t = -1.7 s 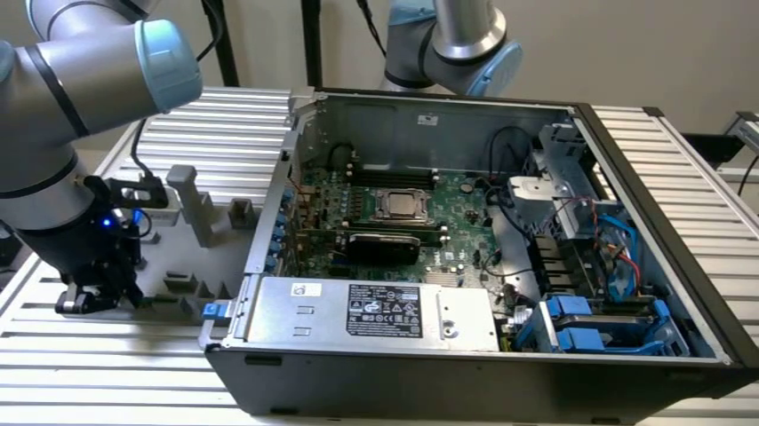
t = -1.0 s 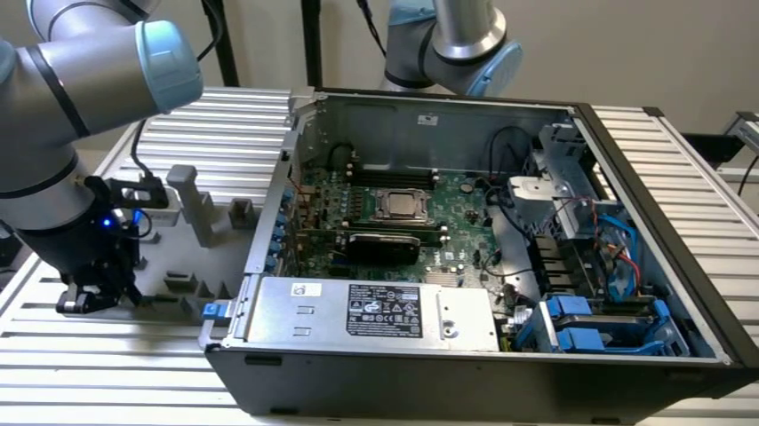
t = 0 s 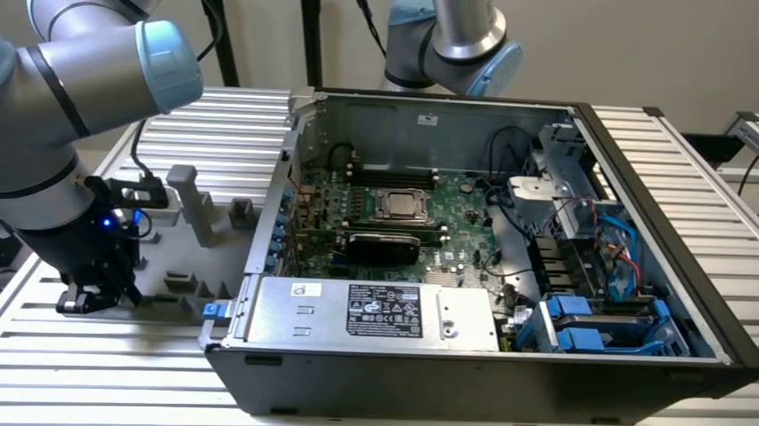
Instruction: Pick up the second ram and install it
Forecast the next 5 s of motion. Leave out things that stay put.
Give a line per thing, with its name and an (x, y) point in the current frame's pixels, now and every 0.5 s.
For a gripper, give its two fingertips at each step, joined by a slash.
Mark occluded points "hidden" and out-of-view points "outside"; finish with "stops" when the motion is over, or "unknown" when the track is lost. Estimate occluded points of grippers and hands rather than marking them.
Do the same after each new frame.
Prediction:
green RAM stick: (121, 302) (121, 302) (120, 301) (119, 297) (115, 293) (110, 288) (104, 278) (98, 267) (97, 256) (103, 244) (109, 232)
gripper: (133, 301)/(132, 303) (134, 301)/(132, 303) (133, 300)/(131, 302) (131, 297)/(129, 300) (128, 294)/(126, 296) (123, 288)/(122, 291) (116, 279)/(115, 282) (108, 268)/(106, 270) (104, 256)/(102, 259) (108, 243)/(106, 246) (113, 231)/(112, 234)

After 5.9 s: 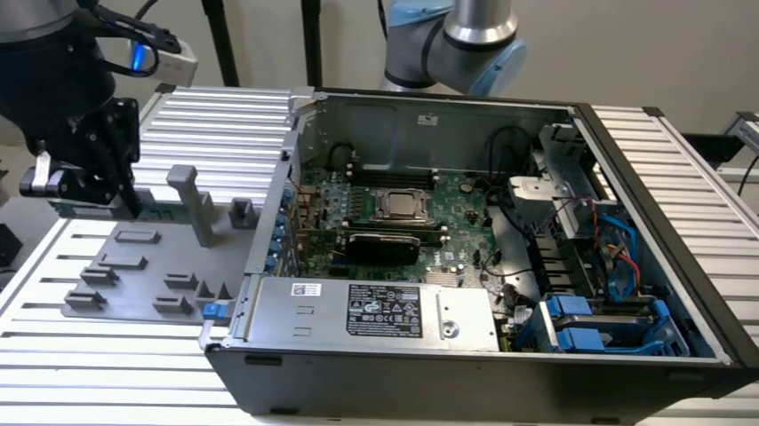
green RAM stick: (120, 211) (140, 205) (160, 200) (181, 194) (201, 190) (222, 185) (240, 181) (259, 176) (275, 169) (290, 162) (304, 154)
gripper: (133, 211)/(131, 214) (153, 207)/(152, 210) (174, 202)/(173, 205) (195, 195)/(193, 198) (216, 190)/(214, 193) (235, 186)/(234, 189) (254, 182)/(253, 185) (271, 177)/(270, 180) (286, 170)/(285, 173) (300, 162)/(299, 165) (314, 155)/(314, 157)

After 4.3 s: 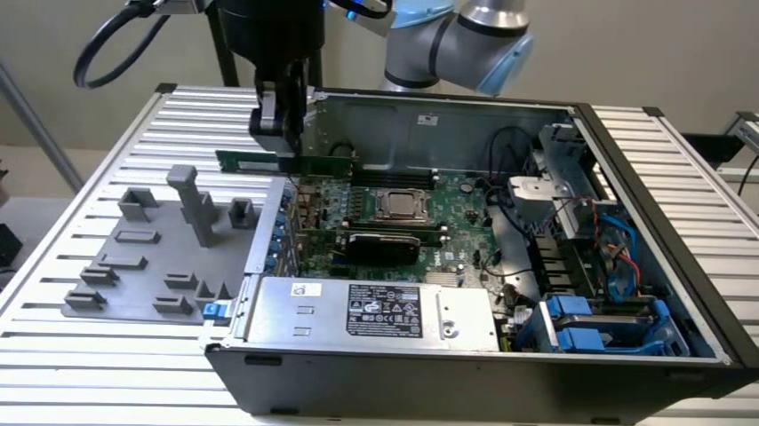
green RAM stick: (285, 164) (299, 157) (314, 150) (331, 145) (348, 141) (363, 137) (375, 137) (386, 138) (397, 140) (399, 144) (402, 149)
gripper: (294, 165)/(294, 168) (308, 158)/(308, 160) (324, 151)/(324, 154) (340, 146)/(340, 148) (356, 141)/(356, 143) (371, 138)/(371, 140) (385, 138)/(385, 140) (397, 139)/(397, 141) (403, 140)/(403, 142) (406, 145)/(406, 147) (407, 151)/(408, 153)

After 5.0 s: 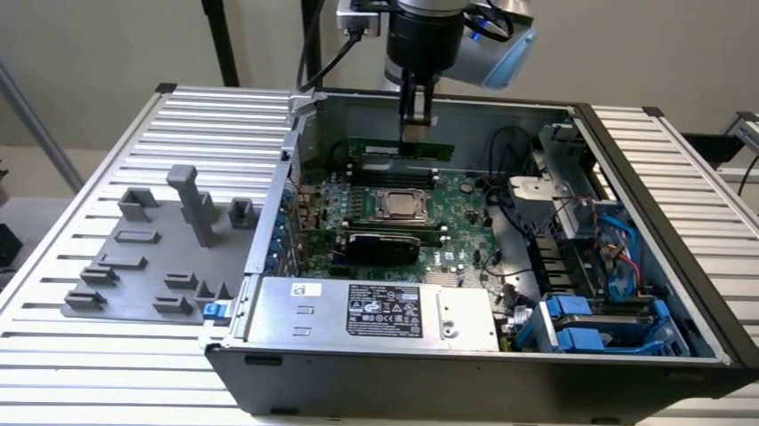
green RAM stick: (402, 149) (403, 155) (403, 161) (403, 166) (402, 172) (402, 177) (401, 182) (401, 188) (401, 194) (400, 198) (400, 203)
gripper: (407, 151)/(408, 153) (408, 156)/(408, 158) (408, 162)/(408, 164) (408, 168)/(408, 170) (408, 173)/(408, 175) (407, 178)/(407, 180) (407, 184)/(407, 186) (407, 190)/(407, 192) (407, 195)/(407, 197) (406, 200)/(406, 202) (405, 204)/(405, 206)

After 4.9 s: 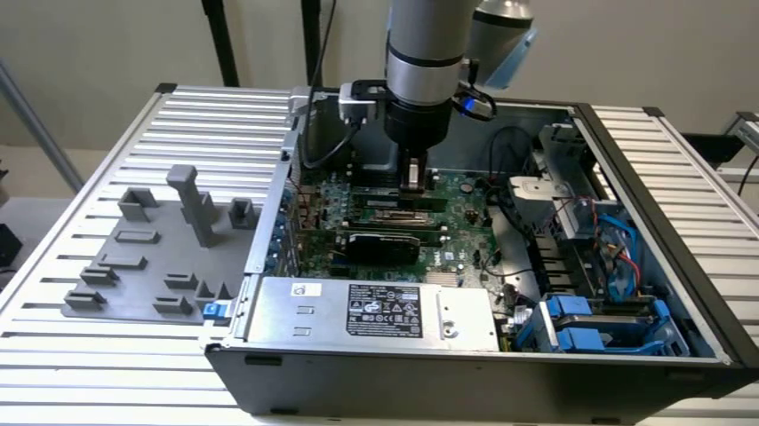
green RAM stick: (400, 202) (399, 208) (398, 211) (398, 213) (398, 214) (397, 216) stops
gripper: (405, 204)/(405, 205) (405, 208)/(405, 210) (403, 212)/(403, 214) (403, 213)/(403, 215) stops

